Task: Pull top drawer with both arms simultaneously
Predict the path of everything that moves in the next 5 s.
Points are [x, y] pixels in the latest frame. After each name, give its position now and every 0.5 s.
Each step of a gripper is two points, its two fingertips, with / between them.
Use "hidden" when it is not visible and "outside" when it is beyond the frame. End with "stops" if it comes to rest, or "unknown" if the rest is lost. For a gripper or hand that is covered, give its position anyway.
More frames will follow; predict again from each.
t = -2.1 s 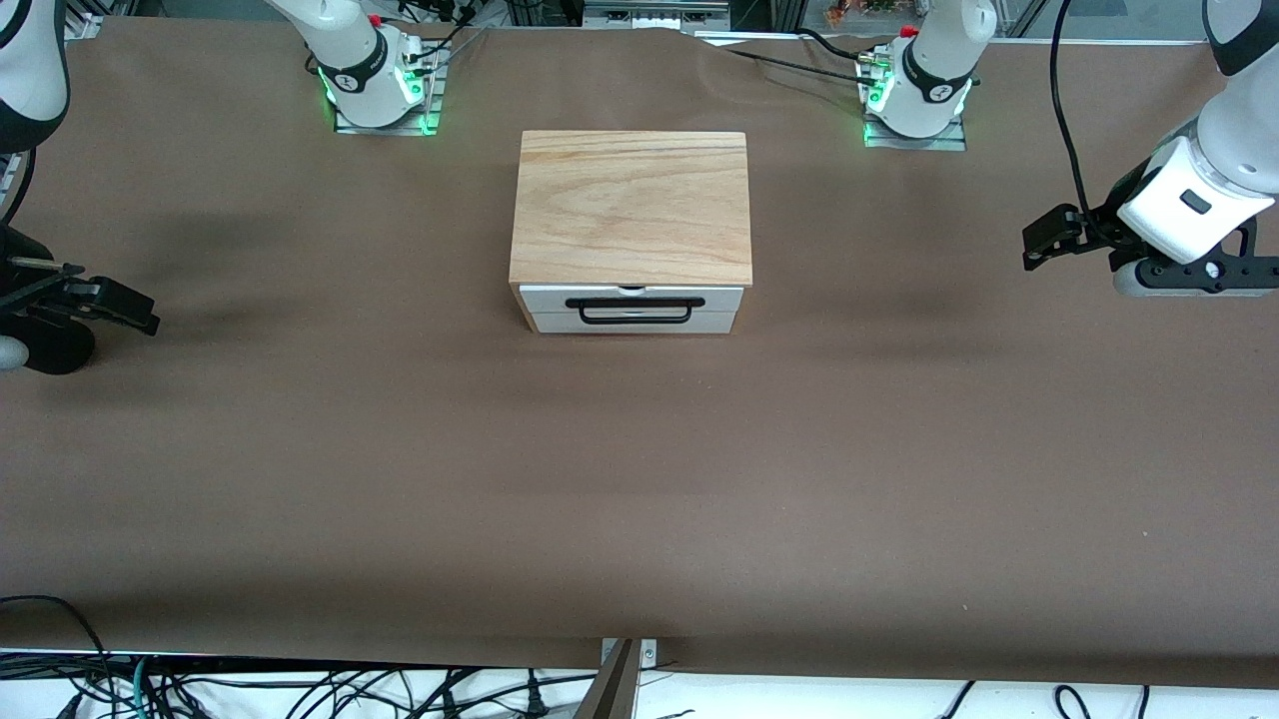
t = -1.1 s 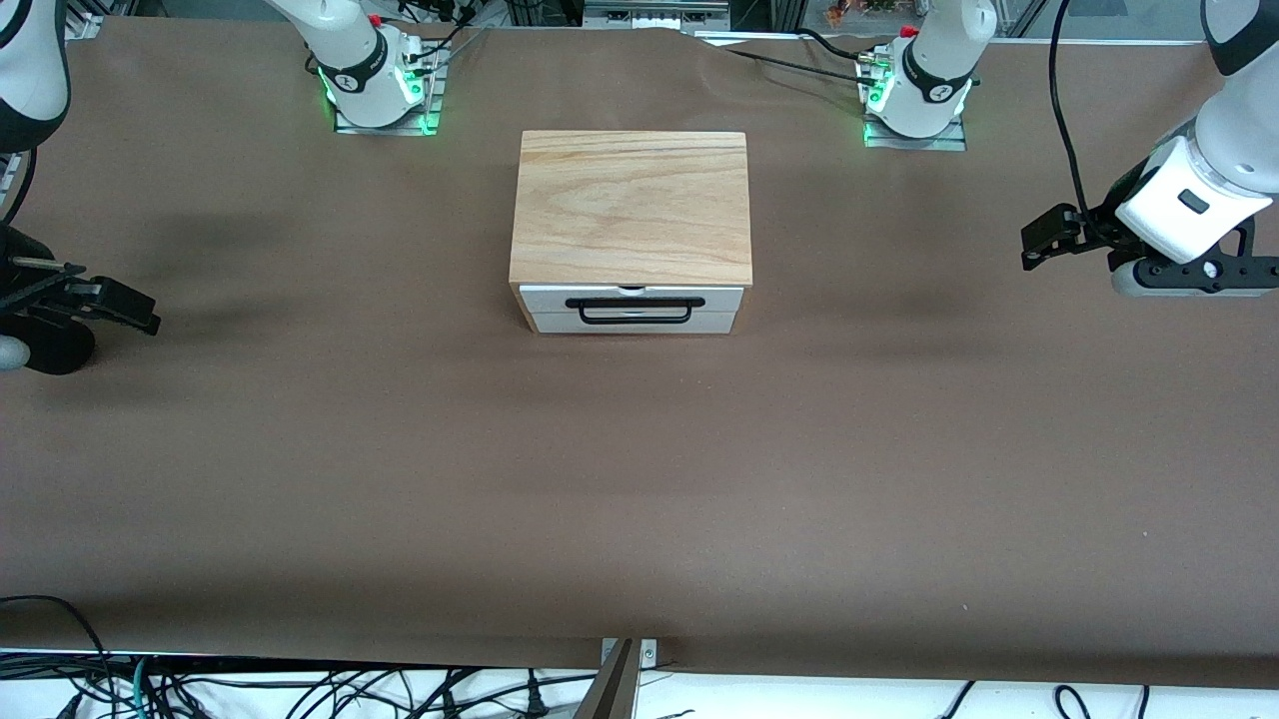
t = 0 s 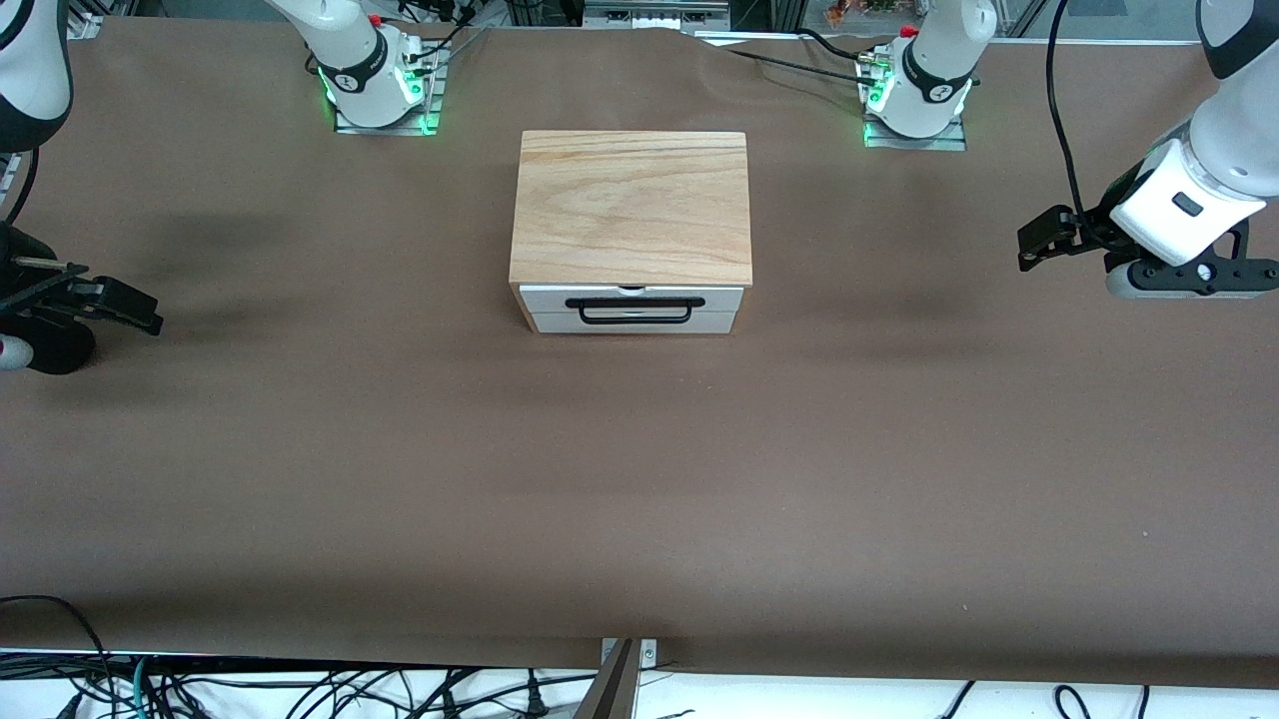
robot's left gripper: [1023, 262]/[1101, 263] [1015, 262]/[1093, 263] [1014, 261]/[1092, 262] [998, 258]/[1076, 261] [906, 262]/[969, 273] [753, 318]/[795, 330] [710, 325]/[731, 344] [685, 315]/[692, 337] [676, 308]/[682, 326] [670, 302]/[675, 315] [670, 308]/[672, 312]
robot's right gripper: [75, 320]/[154, 328] [75, 320]/[155, 328] [146, 346]/[215, 351] [293, 379]/[342, 382] [371, 393]/[399, 398] [459, 394]/[466, 386] [541, 364]/[543, 345] [580, 337]/[580, 317] [589, 324]/[584, 302] [593, 315]/[587, 296] [598, 312]/[595, 301]

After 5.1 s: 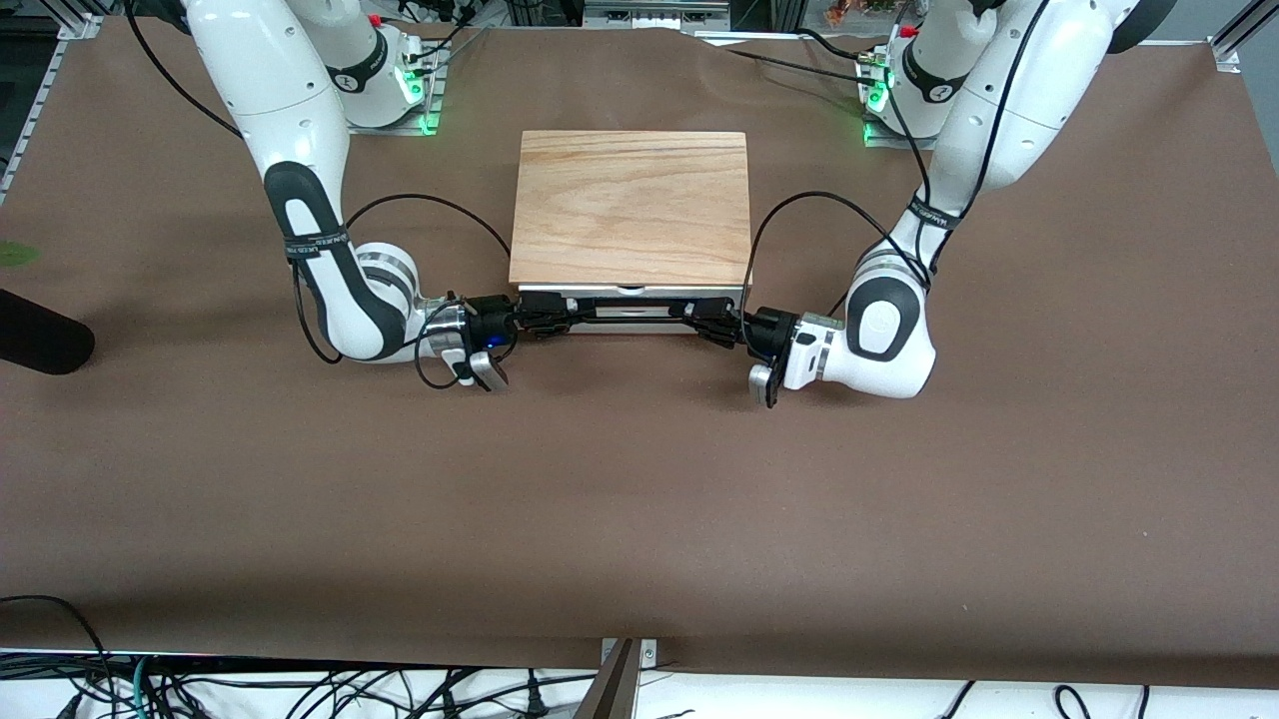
white-fronted wooden drawer with black handle: [632, 236] [632, 236] [632, 240] [632, 258] [630, 283] [628, 308] [627, 329] stops
robot's left gripper: [670, 308]/[672, 312] [670, 308]/[671, 312] [670, 311]/[672, 315] [670, 332]/[672, 336] [668, 362]/[670, 366] [666, 390]/[668, 393] [664, 409]/[666, 412] [666, 415]/[672, 421] [665, 392]/[674, 408] [676, 388]/[691, 406] [703, 384]/[731, 404]
robot's right gripper: [598, 311]/[596, 303] [598, 310]/[597, 306] [599, 314]/[597, 310] [598, 336]/[597, 331] [595, 366]/[594, 362] [592, 393]/[591, 389] [589, 412]/[588, 409] [591, 420]/[590, 417] [546, 470]/[545, 459] [515, 483]/[519, 466] [467, 496]/[482, 475]

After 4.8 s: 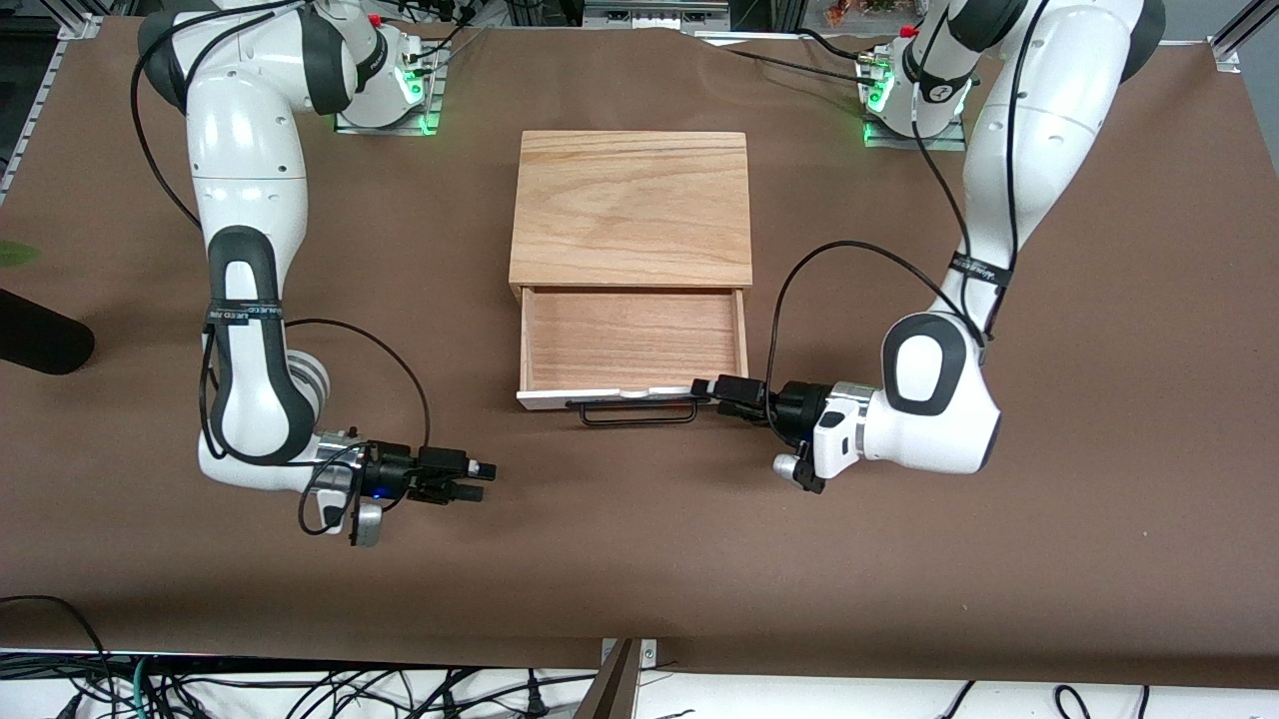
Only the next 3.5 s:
robot's left gripper: [694, 386]/[718, 404] [733, 390]/[770, 413] [820, 392]/[872, 421] [938, 333]/[1005, 363] [1012, 298]/[1094, 319] [1032, 252]/[1113, 268] [1048, 252]/[1127, 265] [1049, 249]/[1128, 262]
robot's right gripper: [485, 493]/[497, 473] [410, 509]/[436, 485] [378, 505]/[422, 492] [358, 494]/[412, 493] [290, 460]/[351, 463] [153, 391]/[219, 399] [58, 274]/[139, 287] [81, 282]/[158, 295]

